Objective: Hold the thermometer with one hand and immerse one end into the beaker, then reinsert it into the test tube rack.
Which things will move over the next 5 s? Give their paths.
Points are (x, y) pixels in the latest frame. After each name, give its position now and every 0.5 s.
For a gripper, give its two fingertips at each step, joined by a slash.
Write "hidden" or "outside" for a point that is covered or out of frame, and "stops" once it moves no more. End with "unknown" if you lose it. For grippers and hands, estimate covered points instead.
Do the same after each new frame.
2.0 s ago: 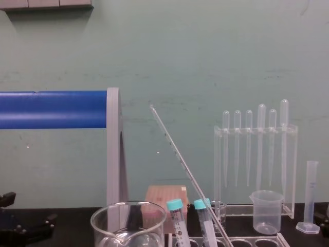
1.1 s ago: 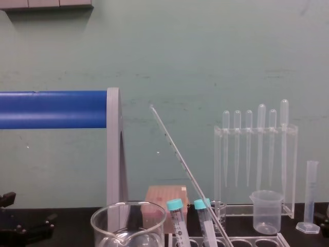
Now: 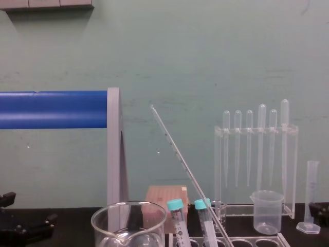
glass thermometer with red bulb: (204, 198) (204, 198) (204, 198) (204, 198) (204, 198) (204, 198) (204, 198) (206, 188) (215, 135) (228, 73) (165, 55)
right black gripper: (320, 217)/(313, 208) (248, 185)/(260, 172) (192, 167)/(218, 151) (160, 169)/(192, 153) (158, 170)/(188, 154) (164, 166)/(183, 156) (173, 162)/(179, 158) (177, 150)/(181, 147) (193, 86)/(197, 85) (215, 15)/(219, 17) (152, 3)/(156, 3)

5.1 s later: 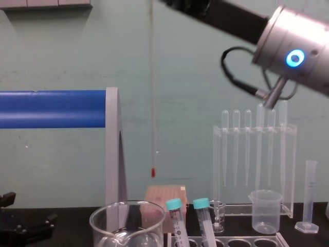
glass thermometer with red bulb: (152, 51) (131, 120) (123, 153) (122, 164) (122, 169) (122, 172) (122, 175) stops
right black gripper: (140, 0)/(144, 0) (115, 73)/(119, 72) (105, 109)/(109, 107) (104, 120)/(108, 118) (104, 126)/(108, 124) (104, 128)/(108, 126) (104, 131)/(108, 129) (103, 132)/(107, 129) (102, 132)/(107, 130) stops

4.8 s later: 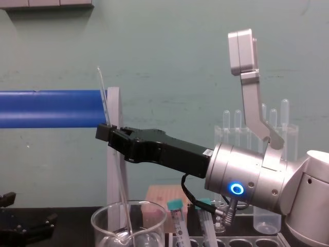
glass thermometer with red bulb: (120, 176) (120, 177) (120, 177) (120, 177) (121, 177) (121, 175) (146, 140) (209, 56) (236, 98) (229, 133) (220, 163)
right black gripper: (100, 132)/(104, 130) (101, 134)/(105, 132) (101, 134)/(105, 132) (100, 133)/(104, 131) (101, 133)/(105, 131) (101, 132)/(106, 130) (129, 96)/(133, 95) (196, 16)/(200, 16) (221, 43)/(225, 43) (211, 85)/(215, 84) (198, 118)/(202, 116)

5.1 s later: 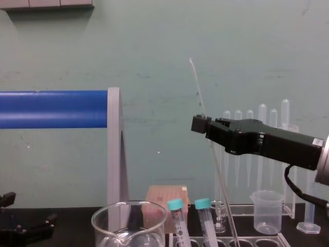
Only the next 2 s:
glass thermometer with red bulb: (218, 170) (215, 179) (212, 188) (210, 197) (210, 197)
right black gripper: (196, 124)/(200, 122) (192, 131)/(199, 127) (187, 137)/(198, 132) (183, 144)/(196, 137) (211, 135)/(237, 129)

